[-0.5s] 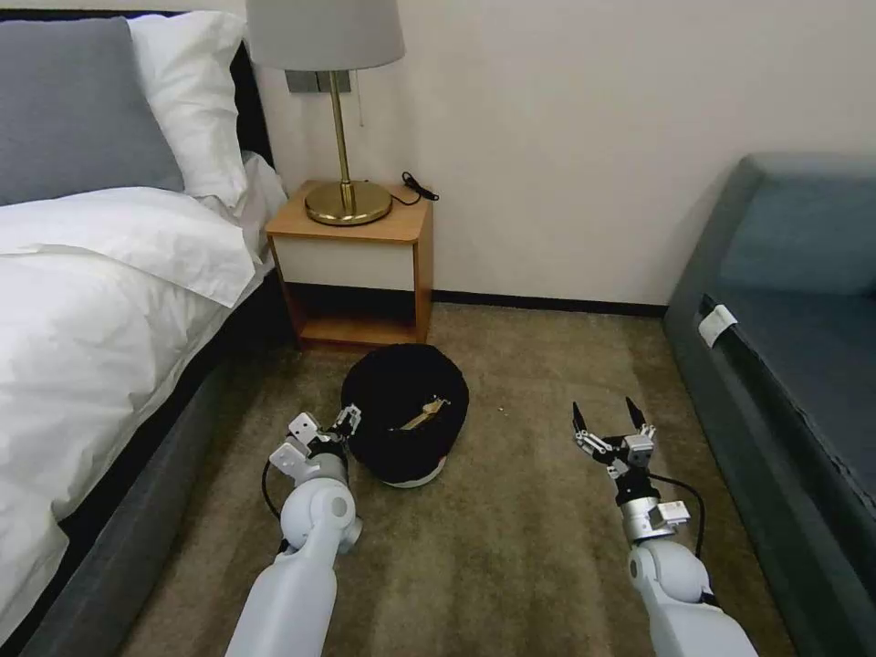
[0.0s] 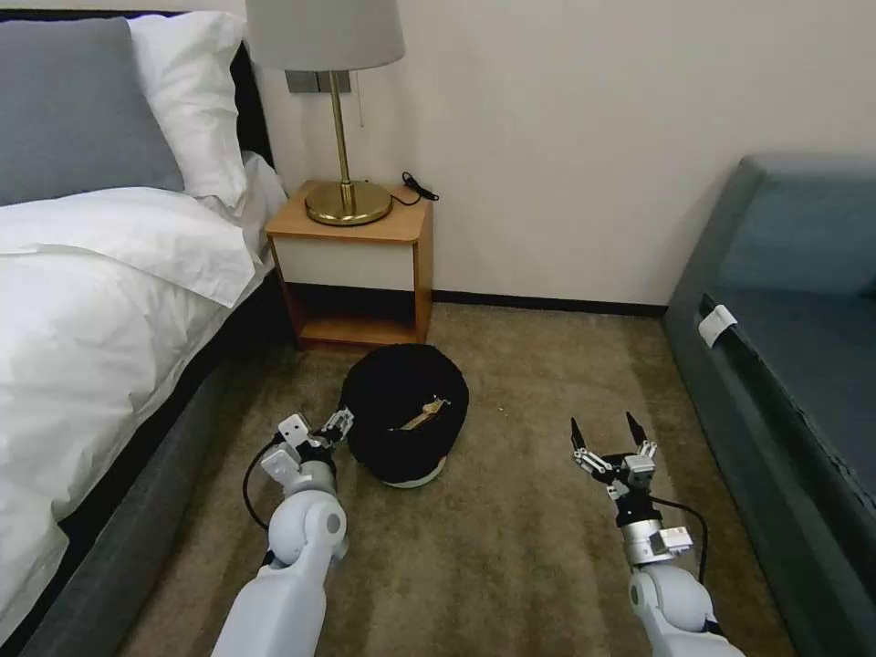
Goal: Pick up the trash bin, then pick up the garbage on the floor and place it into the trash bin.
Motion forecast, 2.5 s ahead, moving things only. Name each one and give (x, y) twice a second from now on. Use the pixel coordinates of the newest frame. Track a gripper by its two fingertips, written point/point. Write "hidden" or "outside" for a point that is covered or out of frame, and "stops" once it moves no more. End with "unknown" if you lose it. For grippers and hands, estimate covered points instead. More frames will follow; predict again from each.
robot's left gripper: (303, 432)/(344, 404) (294, 407)/(350, 401) (313, 415)/(372, 420) (324, 428)/(385, 432) stops

